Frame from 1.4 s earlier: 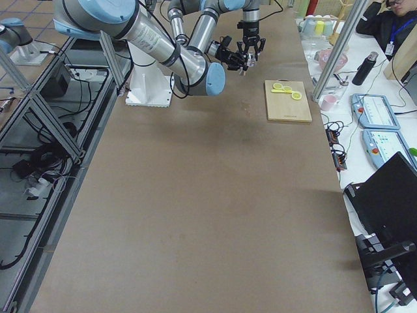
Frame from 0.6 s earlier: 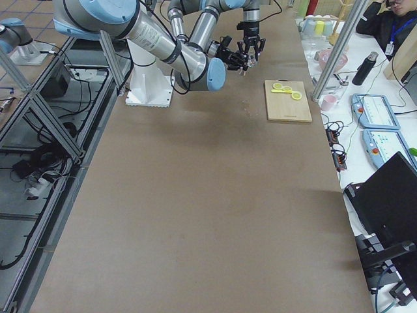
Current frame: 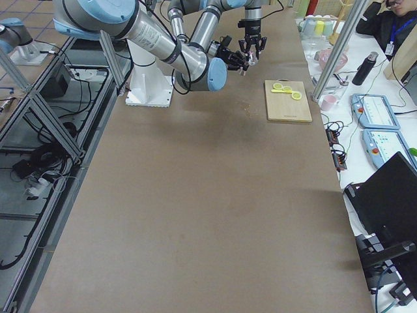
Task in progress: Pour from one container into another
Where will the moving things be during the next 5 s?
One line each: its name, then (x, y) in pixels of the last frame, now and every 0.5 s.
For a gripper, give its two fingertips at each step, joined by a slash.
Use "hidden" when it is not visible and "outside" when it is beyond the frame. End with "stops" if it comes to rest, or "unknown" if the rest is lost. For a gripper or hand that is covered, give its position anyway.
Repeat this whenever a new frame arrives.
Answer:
clear glass cup: (253, 59) (255, 60) (257, 61) (259, 62) (256, 79) (253, 97) hidden hidden hidden hidden hidden
metal jigger: (244, 67) (244, 67) (244, 67) (244, 67) (244, 67) hidden hidden (268, 37) (264, 30) (260, 22) (254, 17)
robot's left gripper: (249, 67)/(248, 69) (249, 67)/(248, 69) (249, 67)/(248, 69) (249, 67)/(248, 69) (249, 65)/(248, 67) (254, 58)/(253, 61) (267, 46)/(266, 49) (272, 39)/(271, 41) (268, 33)/(267, 36) (264, 23)/(264, 25) (256, 16)/(256, 17)
robot's right gripper: (248, 62)/(257, 61) (253, 60)/(261, 59) (259, 60)/(268, 59) (255, 66)/(264, 65) (251, 81)/(261, 81) (249, 98)/(258, 99) (249, 114)/(258, 117) (245, 130)/(254, 134) (239, 138)/(248, 142) (229, 138)/(237, 142) (227, 140)/(235, 143)

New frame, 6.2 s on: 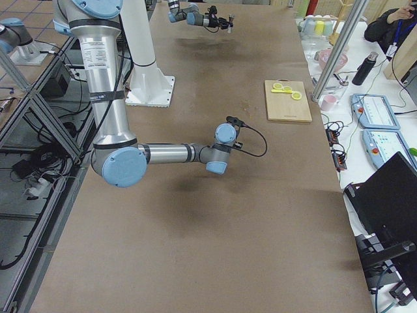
robot's left gripper: (233, 25)/(233, 26) (230, 28)/(231, 29) (230, 30)/(230, 32) (230, 31)/(230, 32) (229, 31)/(230, 33) (227, 30)/(229, 36) (227, 24)/(228, 31) (225, 20)/(226, 27) (221, 26)/(221, 31) (217, 37)/(217, 42) (228, 37)/(229, 43)
robot's right gripper: (226, 142)/(234, 145) (224, 141)/(237, 146) (224, 139)/(239, 145) (226, 135)/(241, 141) (230, 133)/(246, 140) (252, 133)/(269, 141) (272, 139)/(288, 152) (276, 146)/(287, 164) (271, 159)/(277, 180) (253, 181)/(260, 202) (246, 186)/(252, 208)

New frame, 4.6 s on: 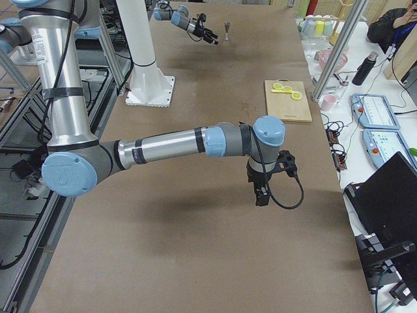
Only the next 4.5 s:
robot's left gripper: (218, 38)/(218, 44) (230, 35)/(231, 41) (239, 20)/(241, 25) (234, 7)/(236, 11) outside/(226, 4) outside/(221, 2) (223, 0)/(220, 3) outside/(220, 1) stops
robot's right gripper: (252, 182)/(259, 204) (245, 187)/(251, 209) (238, 187)/(243, 209) stops

